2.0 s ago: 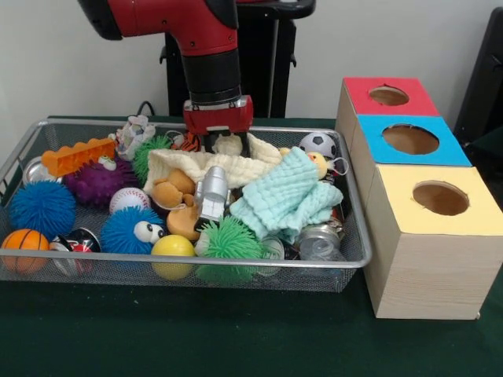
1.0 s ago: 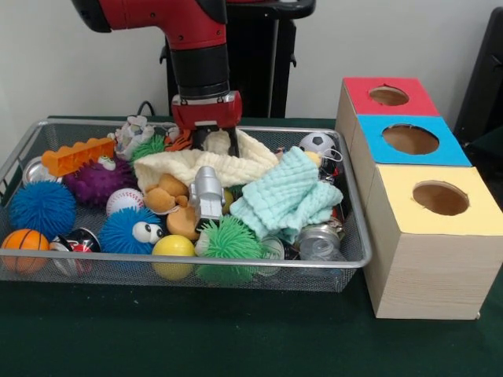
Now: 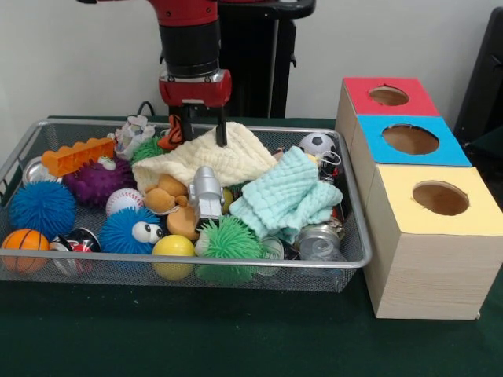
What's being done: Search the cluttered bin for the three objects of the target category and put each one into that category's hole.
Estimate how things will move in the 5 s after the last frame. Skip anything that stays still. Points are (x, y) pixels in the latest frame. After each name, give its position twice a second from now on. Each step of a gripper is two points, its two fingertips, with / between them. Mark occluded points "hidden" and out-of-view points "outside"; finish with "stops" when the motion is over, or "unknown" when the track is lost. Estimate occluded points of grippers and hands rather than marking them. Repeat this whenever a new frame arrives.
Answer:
robot gripper: (187, 145)/(222, 145) (205, 134)/(240, 134) (238, 130)/(275, 130) (277, 135)/(317, 135) (296, 152)/(338, 150) (304, 175)/(347, 174) (336, 210)/(380, 210) (332, 248)/(378, 251) (330, 264)/(378, 269) (320, 250)/(369, 256) (310, 235)/(361, 243)

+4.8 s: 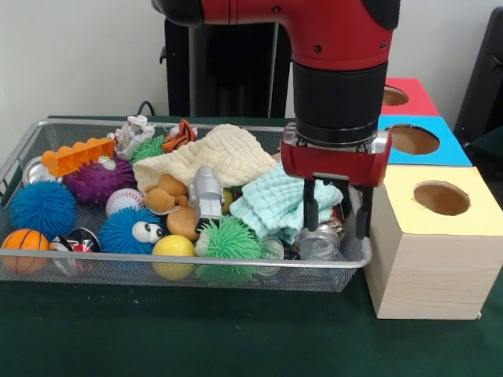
robot gripper: (311, 230)/(362, 237) (309, 243)/(360, 251) (308, 273)/(356, 280) (299, 258)/(347, 265) (285, 237)/(333, 245) (283, 232)/(330, 240) (287, 227)/(329, 234) (290, 218)/(331, 227) (293, 216)/(333, 225) (298, 227)/(341, 235) (307, 243)/(351, 250)

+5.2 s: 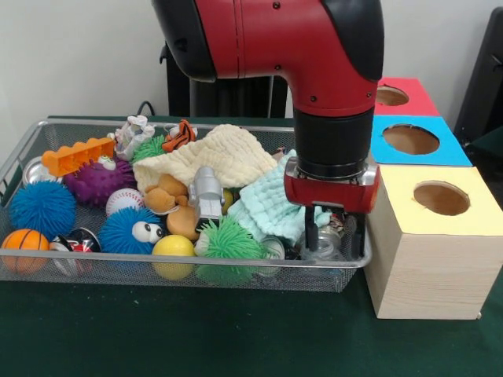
robot gripper: (312, 251)/(357, 258) (323, 265)/(370, 273) (319, 259)/(366, 266) (303, 246)/(348, 254) (297, 245)/(340, 253) (304, 254)/(346, 261) (301, 257)/(344, 265) (306, 261)/(332, 266) (309, 264)/(327, 267) (312, 264)/(329, 267) (317, 256)/(331, 259)

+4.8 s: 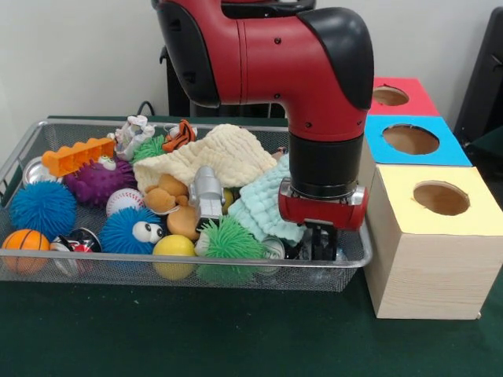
robot gripper: (316, 262)/(330, 265) (319, 247)/(333, 250) (311, 239)/(344, 243) (304, 238)/(351, 244) (304, 241)/(349, 247) (305, 248)/(348, 253) (305, 252)/(347, 259) (304, 257)/(346, 264) (303, 262)/(346, 269) stops

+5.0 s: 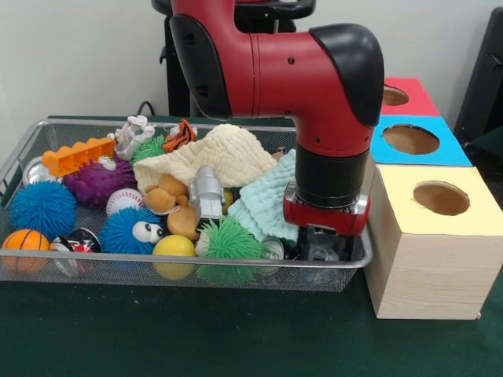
clear plastic bottle: (321, 263) (321, 264) (316, 263) (315, 262) (316, 260) (319, 253) (321, 246) (322, 240) (321, 250) stops
robot gripper: (303, 262)/(345, 270) (303, 263)/(342, 271) (301, 264)/(332, 272) (301, 264)/(329, 271) (302, 262)/(329, 268) (305, 254)/(331, 260) (308, 246)/(333, 252) (312, 238)/(335, 244) (322, 225)/(337, 229) (325, 210)/(340, 213) (312, 204)/(347, 211)

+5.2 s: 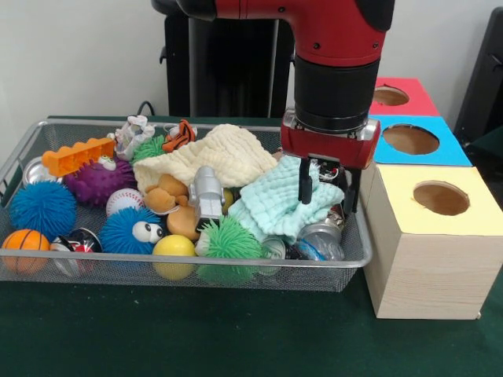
clear plastic bottle: (321, 251) (321, 251) (321, 251) (322, 253) (326, 253) (326, 256) (322, 260) (317, 262) (311, 261) (316, 259) (317, 258)
robot gripper: (305, 203)/(350, 212) (302, 210)/(346, 219) (304, 221)/(347, 230) (310, 235)/(352, 244) (311, 250)/(352, 259) (306, 262)/(348, 271) (300, 272)/(340, 281) (302, 276)/(327, 283) (301, 277)/(315, 281) (312, 266)/(325, 269) (317, 251)/(365, 258)

